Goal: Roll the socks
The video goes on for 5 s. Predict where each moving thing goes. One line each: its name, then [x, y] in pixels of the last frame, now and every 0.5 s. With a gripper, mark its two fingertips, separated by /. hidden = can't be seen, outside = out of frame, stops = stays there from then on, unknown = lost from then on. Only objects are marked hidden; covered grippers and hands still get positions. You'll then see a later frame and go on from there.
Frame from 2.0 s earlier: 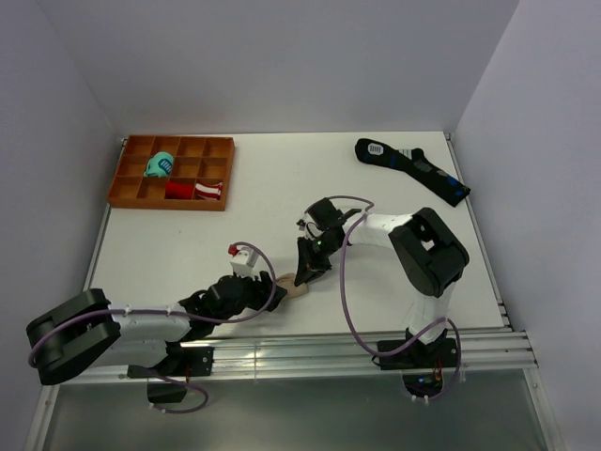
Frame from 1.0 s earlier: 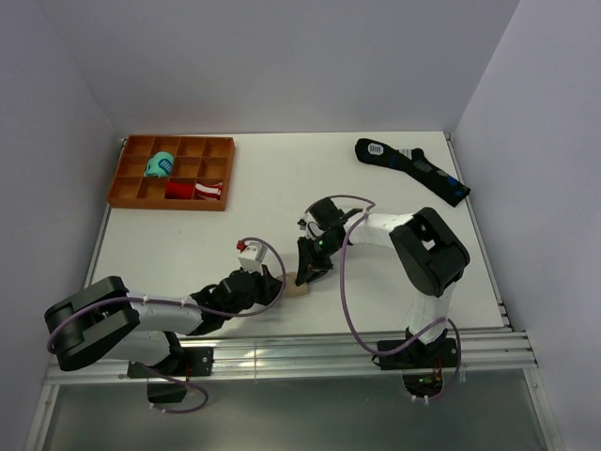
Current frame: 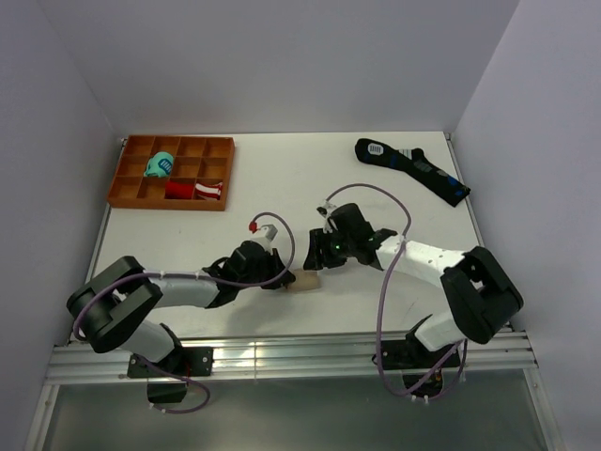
robot's right gripper: [304, 267]/[316, 264] [305, 268]/[317, 263] [306, 280]/[318, 274] [305, 285]/[317, 278] [303, 286]/[316, 278] [300, 288]/[314, 280] [298, 290]/[313, 281] [296, 292]/[311, 282] [295, 292]/[310, 282] [294, 292]/[308, 283] [295, 291]/[305, 285]

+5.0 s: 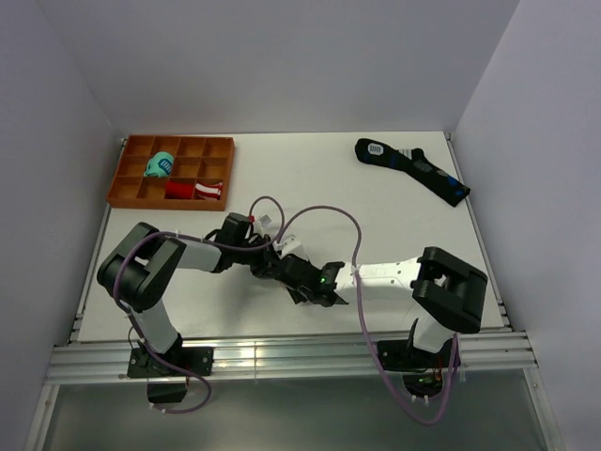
beige rolled sock with red trim: hidden hidden [269, 280] [266, 280] [266, 285] [275, 293] [282, 283] [286, 285] [288, 288] stops
robot's left gripper: [289, 274]/[289, 274] [270, 272]/[276, 268] [243, 267]/[251, 263] [234, 268]/[244, 263] [237, 281]/[251, 273] [232, 262]/[244, 259] [247, 245]/[258, 250] [260, 260]/[269, 270] [270, 270]/[279, 283] [277, 277]/[284, 290] [278, 276]/[286, 289]
robot's right gripper: [295, 291]/[305, 285] [284, 292]/[292, 287] [271, 291]/[279, 287] [267, 291]/[275, 287] [263, 292]/[270, 287] [281, 308]/[287, 302] [282, 284]/[286, 276] [289, 288]/[290, 281] stops

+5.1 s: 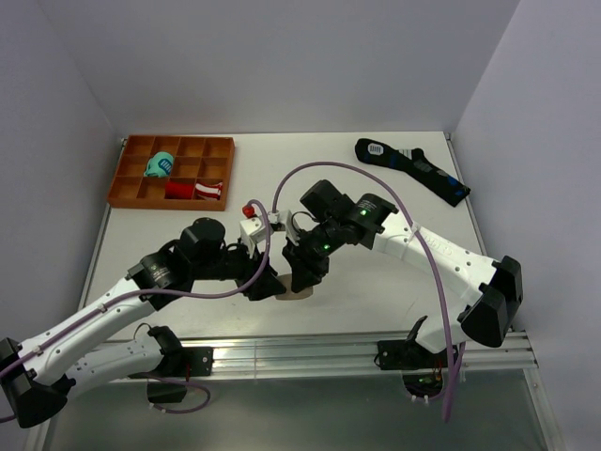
beige rolled sock with red trim: [293, 287] [292, 288] [294, 289] [293, 292] [290, 296] [290, 294] [292, 289] [293, 287] [291, 283] [287, 275] [286, 270]
robot's left gripper: [278, 275]/[286, 289] [274, 270]/[289, 292] [279, 273]/[291, 294] [280, 276]/[290, 294] [275, 271]/[286, 287] [278, 275]/[288, 292] [280, 274]/[289, 289] [286, 280]/[286, 280] [282, 276]/[289, 287] [276, 270]/[283, 279] [281, 273]/[282, 274]
robot's right gripper: [293, 291]/[294, 284] [292, 292]/[293, 285] [295, 294]/[295, 287] [294, 295]/[294, 288] [290, 298]/[290, 291] [292, 294]/[292, 287] [293, 291]/[294, 284] [294, 287]/[295, 280] [290, 283]/[291, 277] [288, 277]/[288, 270] [288, 277]/[288, 270]

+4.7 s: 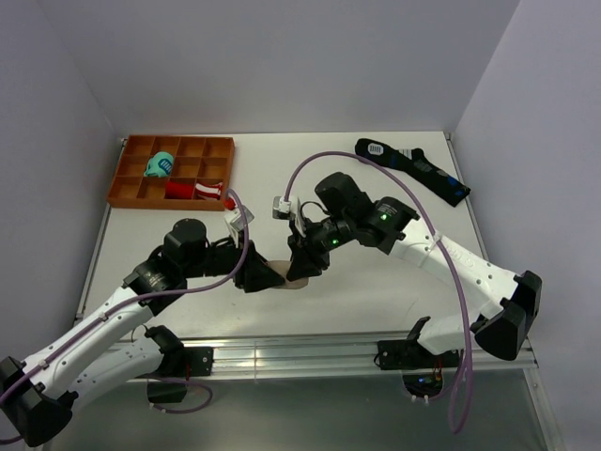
beige rolled sock with red trim: [286, 274] [286, 267] [267, 244] hidden [106, 181] hidden hidden hidden [156, 192] hidden hidden
robot's left gripper: [277, 270]/[284, 279] [282, 272]/[283, 274] [264, 246]/[266, 247] [189, 188]/[192, 187] [113, 182]/[115, 180] [132, 193]/[133, 190] [145, 187]/[146, 184] [152, 186]/[153, 183] [159, 189]/[159, 186] [159, 193]/[161, 187] [158, 196]/[163, 182]
robot's right gripper: [288, 277]/[288, 270] [288, 276]/[289, 269] [301, 232]/[308, 221] [309, 226]/[320, 218] [312, 226]/[323, 220] [313, 228]/[324, 222] [313, 230]/[324, 224] [312, 231]/[323, 225] stops

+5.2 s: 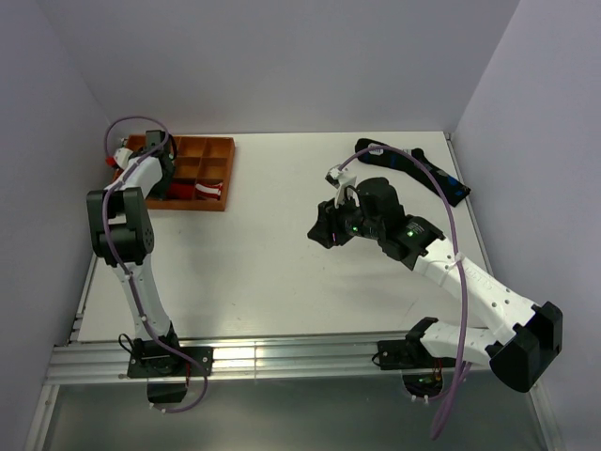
robot's left gripper: [158, 196]/[164, 180] [154, 189]/[161, 171] [148, 186]/[152, 173] [155, 191]/[158, 183] [158, 189]/[160, 184] [161, 189]/[163, 185] [161, 189]/[163, 185] [159, 192]/[163, 183] [151, 187]/[165, 164] [188, 164]/[215, 145] [220, 206]/[247, 206]
robot's right gripper: [309, 233]/[319, 227] [308, 233]/[318, 227] [308, 233]/[318, 227] [308, 234]/[318, 227] [308, 233]/[318, 227] [308, 234]/[318, 227] [308, 234]/[318, 227] [308, 234]/[318, 227] [309, 233]/[319, 226] [313, 224]/[339, 212] [326, 212]/[355, 207]

